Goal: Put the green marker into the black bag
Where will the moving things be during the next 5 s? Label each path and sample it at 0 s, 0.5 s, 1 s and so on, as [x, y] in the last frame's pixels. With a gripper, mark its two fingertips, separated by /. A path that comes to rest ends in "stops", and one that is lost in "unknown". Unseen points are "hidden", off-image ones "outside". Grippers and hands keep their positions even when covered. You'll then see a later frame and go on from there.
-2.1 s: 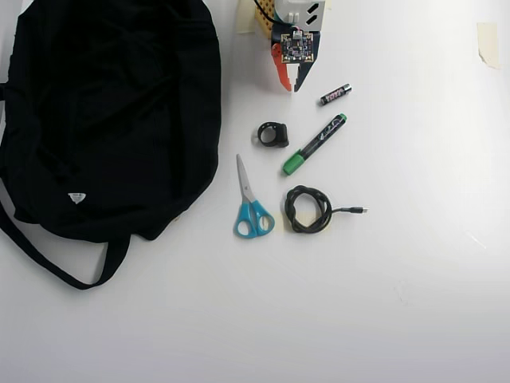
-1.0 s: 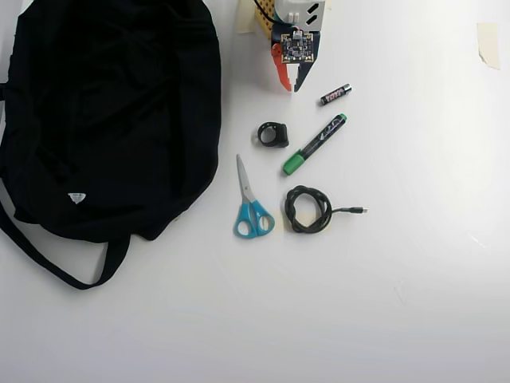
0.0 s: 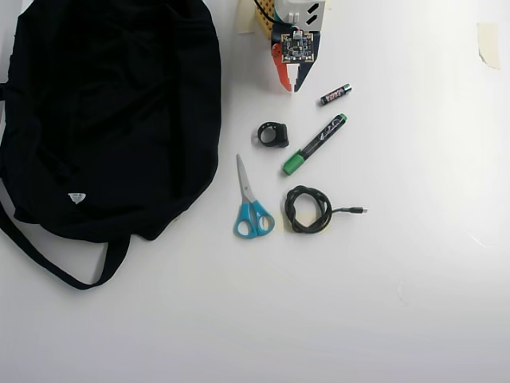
gripper: [301, 93]/[301, 93] [303, 102]/[303, 102] [319, 129]/[319, 129] [336, 178]/[336, 178] [336, 219]/[336, 219] [331, 222]/[330, 222] [331, 178]/[331, 179] [324, 137]/[324, 137] [319, 120]/[319, 120] [319, 120]/[319, 120] [348, 105]/[347, 105]

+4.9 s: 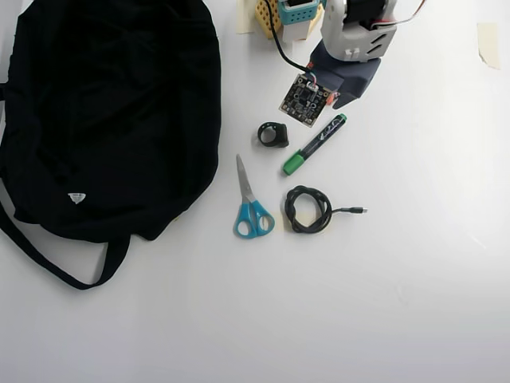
gripper: [340, 109]/[340, 109] [362, 97]/[344, 105] [355, 120]/[337, 127] [347, 140]/[330, 147] [346, 144]/[325, 153] [342, 151]/[321, 159] [337, 156]/[316, 163] [335, 154]/[315, 161] [332, 146]/[312, 153] [331, 141]/[311, 148] [331, 140]/[317, 145]

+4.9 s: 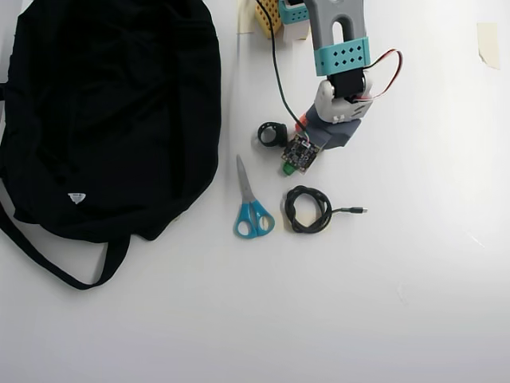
green-capped marker: [315, 144] [320, 147] [320, 147] [321, 145] [330, 135] [333, 124] [318, 115] [285, 110] [218, 88] [135, 50] [108, 54]
gripper: [331, 140]/[313, 147] [331, 140]/[325, 142] [331, 140]/[326, 141] [331, 136]/[326, 138] [340, 132]/[335, 134] [347, 125]/[342, 128] [322, 121]/[317, 124] [302, 116]/[296, 119] [242, 113]/[236, 113] [148, 63]/[144, 59] [134, 88]/[120, 77]

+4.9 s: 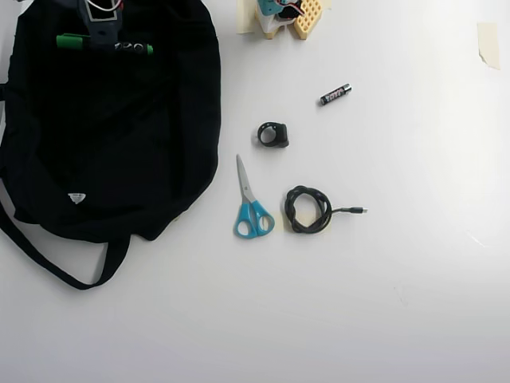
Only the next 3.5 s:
green-capped marker: [104, 45] [122, 89] stops
gripper: [131, 88]/[124, 83] [224, 99]/[221, 98] [323, 94]/[323, 94] [319, 86]/[319, 86] [302, 92]/[302, 92] stops

